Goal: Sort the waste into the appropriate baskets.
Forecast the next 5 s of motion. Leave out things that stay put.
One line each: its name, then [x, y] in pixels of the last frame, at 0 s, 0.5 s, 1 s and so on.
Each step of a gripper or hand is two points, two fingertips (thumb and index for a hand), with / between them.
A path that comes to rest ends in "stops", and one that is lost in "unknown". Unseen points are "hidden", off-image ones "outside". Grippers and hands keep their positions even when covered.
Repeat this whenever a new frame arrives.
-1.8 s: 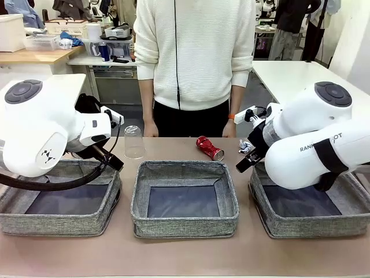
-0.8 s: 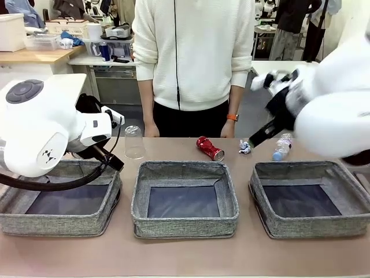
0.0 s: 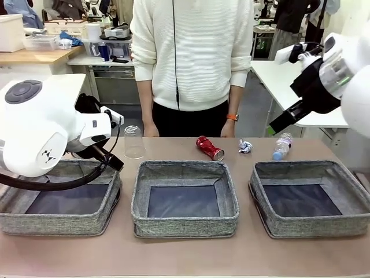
robot's left gripper: [119, 169]/[100, 156] [118, 169]/[100, 156] [113, 169]/[94, 156] [117, 170]/[98, 157] [119, 164]/[100, 150] [107, 135]/[91, 115] [21, 133]/[31, 130] [53, 105]/[66, 121] [39, 110]/[53, 125] outside/[2, 147] [21, 124]/[25, 142]
robot's right gripper: [294, 116]/[271, 130] [294, 115]/[271, 129] [294, 115]/[270, 129] [294, 115]/[270, 129] [294, 115]/[270, 129] [292, 116]/[270, 126] [340, 108]/[340, 86] outside outside outside outside

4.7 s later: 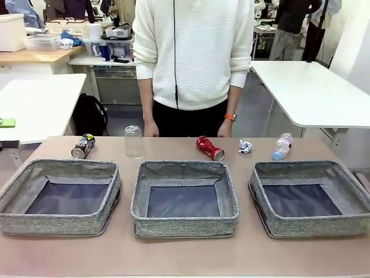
hand on the left: [158, 141]/[153, 147] [161, 137]/[156, 143] [162, 116]/[148, 125] [162, 99]/[142, 111] [162, 101]/[141, 112] [162, 102]/[142, 113] [163, 102]/[142, 113] stops
robot's left gripper: [15, 125]/[19, 143] [19, 124]/[23, 142] [18, 124]/[22, 142] [18, 124]/[22, 142] [19, 123]/[23, 140] [56, 88]/[62, 86] [63, 83]/[67, 77] [97, 126]/[102, 111] [104, 128]/[107, 114] [115, 138]/[114, 126] [118, 147]/[120, 135]

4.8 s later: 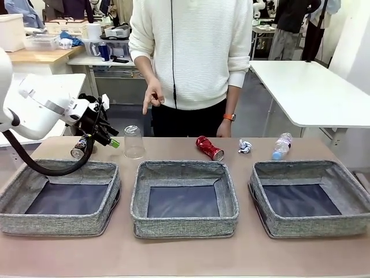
clear plastic cup: [134, 142] [134, 142] [136, 143] [138, 144] [139, 143] [139, 142] [125, 132] [106, 121] [98, 116] [98, 115] [107, 93]
hand on the left: [163, 103]/[145, 114] [164, 103]/[145, 115] [164, 104]/[146, 116] [165, 105]/[146, 117] [165, 105]/[146, 117] [165, 105]/[147, 118] [164, 109]/[152, 121] [151, 129]/[144, 138] [137, 139]/[132, 146] [137, 140]/[133, 147] [151, 142]/[146, 148]
hand on the right: [217, 140]/[221, 147] [218, 140]/[222, 147] [218, 140]/[222, 147] [218, 140]/[222, 147] [218, 140]/[222, 147] [218, 140]/[222, 147] [218, 140]/[222, 147] [211, 139]/[215, 146] [203, 137]/[207, 144] [204, 138]/[208, 145] [216, 141]/[220, 147]
robot's left gripper: [117, 145]/[118, 133] [125, 148]/[127, 136] [132, 149]/[135, 138] [138, 148]/[141, 139] [143, 145]/[145, 140] [143, 144]/[144, 140] [131, 135]/[133, 131] [99, 120]/[97, 118] [107, 118]/[104, 118] [105, 118]/[101, 118] [117, 90]/[109, 92]

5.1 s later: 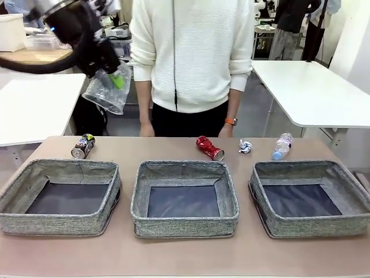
clear plastic cup: [109, 87] [147, 66] [164, 49] [172, 41] [173, 41] [173, 41] [173, 41] [172, 41] [172, 42] [172, 43] [175, 78]
hand on the left: [154, 142]/[149, 148] [166, 140]/[161, 147] [160, 142]/[155, 148] [158, 142]/[153, 149] [157, 142]/[153, 149] [157, 142]/[152, 149] [158, 137]/[155, 143] [167, 119]/[168, 124] [177, 122]/[171, 133] [187, 126]/[174, 143] [189, 127]/[175, 145]
hand on the right: [219, 141]/[223, 148] [228, 142]/[232, 148] [222, 142]/[226, 148] stops
robot's left gripper: [123, 87]/[113, 89] [162, 65]/[146, 68] [185, 45]/[167, 51] [189, 39]/[170, 46] [190, 40]/[171, 47] [189, 40]/[171, 47] [189, 40]/[171, 47] [189, 40]/[171, 47] [189, 40]/[171, 47] [189, 40]/[171, 47] [184, 96]/[168, 101]

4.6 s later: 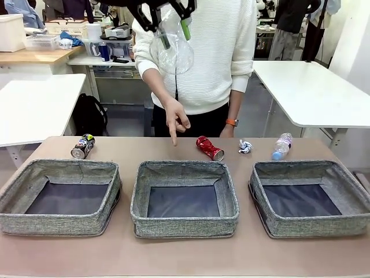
clear plastic cup: [172, 43] [176, 87] [180, 132] [185, 164] [191, 178] [197, 192] [200, 196] stops
hand on the left: [189, 127]/[175, 145] [189, 127]/[175, 145] [189, 127]/[175, 144] [186, 126]/[175, 142] [179, 122]/[174, 135] [172, 119]/[174, 128] [157, 128]/[157, 135] [140, 139]/[136, 145] [138, 141]/[133, 147] [154, 142]/[150, 148] [156, 142]/[150, 149]
hand on the right: [220, 142]/[224, 149] [219, 142]/[223, 149] [219, 142]/[223, 149] [218, 142]/[222, 149] [216, 142]/[220, 149] [215, 142]/[219, 148] [210, 142]/[214, 148] [204, 141]/[208, 148] [205, 141]/[209, 148] [214, 142]/[218, 149] [217, 137]/[220, 144]
robot's left gripper: [189, 41]/[171, 48] [184, 110]/[168, 115] [194, 153]/[180, 156] [198, 150]/[173, 156] [199, 145]/[171, 152] [182, 133]/[155, 141] [88, 85]/[80, 105] [30, 66]/[39, 100] stops

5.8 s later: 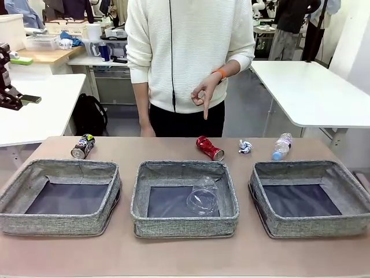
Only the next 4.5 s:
hand on the right: [193, 96]/[206, 119] [192, 95]/[205, 118] [191, 95]/[204, 118] [192, 95]/[204, 118] [192, 94]/[204, 118] [191, 95]/[204, 118] [193, 95]/[205, 118] [192, 93]/[203, 116] [190, 93]/[202, 113] [190, 94]/[202, 112]
robot's right gripper: outside outside [287, 146]/[273, 139] [273, 152]/[257, 151] [246, 137]/[223, 140] [233, 143]/[211, 147] [236, 148]/[215, 152] [226, 145]/[207, 149] [219, 150]/[200, 155] [211, 154]/[209, 154]

